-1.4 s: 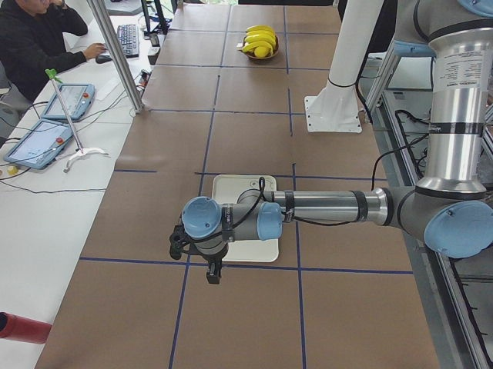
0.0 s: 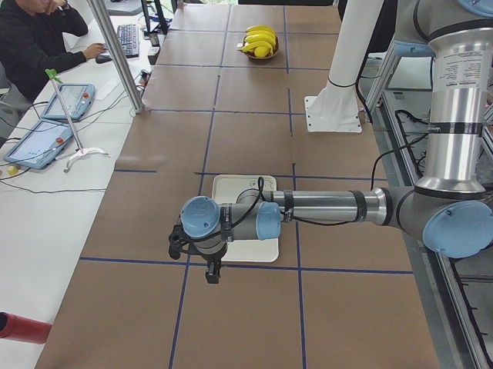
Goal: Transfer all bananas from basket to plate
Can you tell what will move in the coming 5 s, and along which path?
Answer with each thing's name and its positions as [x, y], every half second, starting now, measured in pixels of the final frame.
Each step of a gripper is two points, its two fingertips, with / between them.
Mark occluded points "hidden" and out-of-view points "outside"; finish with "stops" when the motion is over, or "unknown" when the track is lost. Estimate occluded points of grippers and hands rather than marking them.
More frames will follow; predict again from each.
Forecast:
robot's right gripper: outside outside outside outside outside [245, 3]/outside [249, 8]/[249, 3] [258, 16]/[257, 11] [260, 22]/[259, 16] [261, 24]/[260, 17] [263, 28]/[262, 22]

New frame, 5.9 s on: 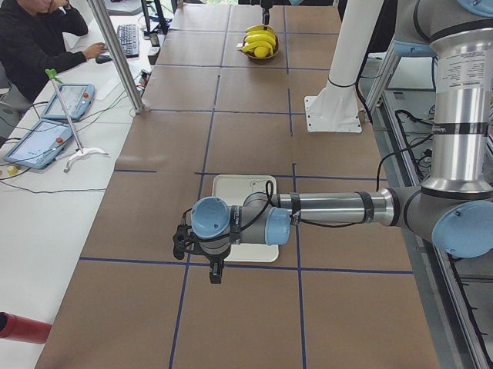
yellow banana: [260, 30] [260, 30] [260, 30] [260, 30] [261, 23] [261, 11] [259, 9] [252, 20] [244, 32] [245, 45] [251, 59]
robot's left gripper: [218, 275]/[221, 246] [218, 274]/[221, 245] [218, 274]/[221, 245] [218, 271]/[221, 242] [218, 271]/[221, 242] [218, 271]/[221, 242] [218, 270]/[221, 241] [211, 239]/[213, 211] [206, 175]/[206, 153] [216, 116]/[212, 95] [232, 85]/[227, 65]
robot's right gripper: [264, 30]/[263, 24] [264, 31]/[263, 25] [265, 32]/[264, 26] [265, 32]/[264, 29] [267, 29]/[266, 26] [268, 16]/[267, 14] outside [240, 4]/[240, 2] [242, 29]/[243, 27] [250, 52]/[250, 51] [256, 66]/[255, 66]

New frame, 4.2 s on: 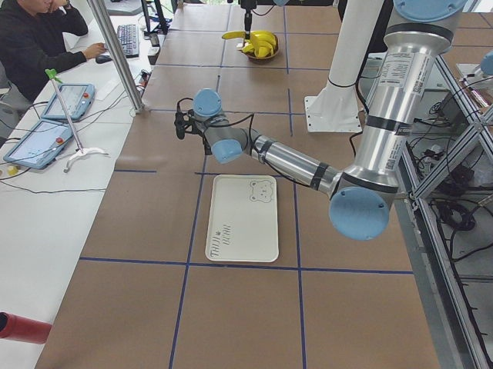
yellow banana: [241, 37] [247, 51] [253, 65] [256, 68] [257, 67] [257, 67] [257, 67] [257, 67] [246, 110] [235, 153] [233, 194]
robot's left gripper: [208, 151]/[206, 129] [223, 99]/[219, 78] [236, 80]/[231, 60] [245, 73]/[241, 53] [249, 73]/[245, 53] [250, 72]/[247, 56] [249, 67]/[248, 60] [246, 69]/[245, 62] [234, 90]/[232, 83] [222, 143]/[220, 136] [228, 201]/[227, 194]
robot's right gripper: [246, 39]/[247, 38] [253, 59]/[253, 59] [257, 68]/[256, 68] [257, 69]/[256, 69] [258, 69]/[258, 69] [259, 69]/[258, 69] [260, 68]/[258, 68] [261, 62]/[259, 64] [257, 49]/[256, 50] [245, 41]/[246, 42] [240, 42]/[242, 40]

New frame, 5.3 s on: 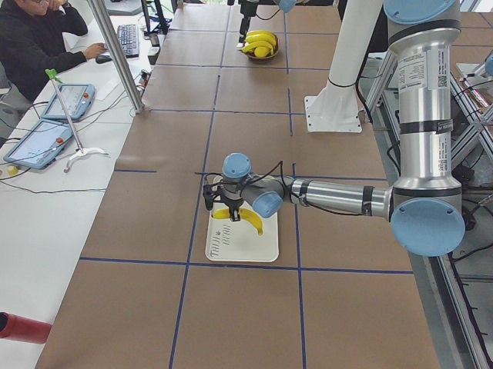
yellow banana: [240, 218] [242, 224] [244, 230] stops
robot's left gripper: [233, 220]/[232, 213] [238, 234]/[237, 227] [239, 240]/[236, 224] [237, 228]/[232, 207] [230, 195]/[226, 175] [228, 184]/[224, 164] [231, 180]/[227, 161] stops
robot's right gripper: [240, 43]/[242, 40] [239, 43]/[242, 40] [239, 42]/[241, 39] [238, 35]/[239, 29] [247, 22]/[245, 14] [255, 20]/[252, 13] [261, 26]/[258, 20] [263, 34]/[262, 29] [264, 37]/[263, 32] stops

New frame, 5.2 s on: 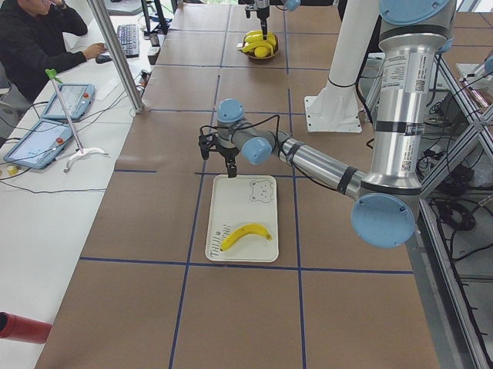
yellow banana: [261, 35] [261, 35] [261, 36] [259, 24] [255, 14] [245, 18] [248, 34] [257, 57] [262, 64] [264, 66] [267, 68]
robot's left gripper: [230, 177]/[227, 158] [231, 177]/[227, 158] [230, 177]/[227, 158] [230, 177]/[227, 158] [230, 174]/[227, 155] [229, 144]/[224, 125] [232, 107]/[226, 88] [232, 94]/[225, 75] [241, 87]/[235, 68] [250, 78]/[246, 58] [255, 75]/[252, 56]
robot's right gripper: [264, 40]/[263, 35] [264, 40]/[263, 36] [264, 38]/[263, 35] [263, 27]/[262, 24] [259, 9]/[258, 6] [247, 12]/[246, 11] [245, 27]/[245, 27] [256, 54]/[256, 55] [265, 61]/[264, 62] stops

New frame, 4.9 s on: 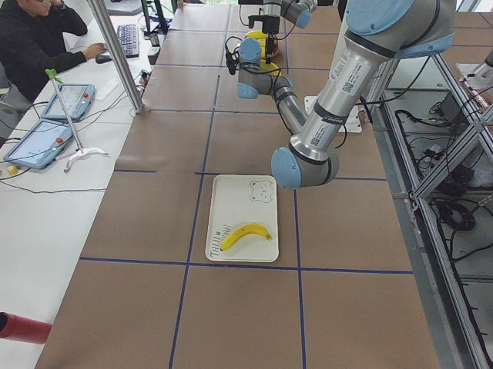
yellow banana: [267, 68] [267, 68] [266, 69] [258, 83] [250, 97] [241, 111] [244, 157] [246, 196] [245, 210] [245, 217] [244, 218]
robot's left gripper: [254, 75]/[250, 55] [257, 74]/[254, 56] [257, 70]/[255, 60] [257, 69]/[256, 61] [253, 76]/[252, 69] [235, 108]/[233, 101] [232, 166]/[230, 159] [238, 201]/[235, 195] [236, 215]/[233, 209] [236, 219]/[232, 205] [236, 193]/[230, 172]
robot's right gripper: [267, 64]/[266, 65] [267, 64]/[266, 64] [267, 64]/[266, 65] [267, 62]/[266, 63] [268, 56]/[266, 59] [263, 53]/[262, 57] [259, 54]/[259, 56] [257, 55]/[257, 57] [257, 55]/[257, 57] [256, 55]/[257, 57] [252, 53]/[254, 54]

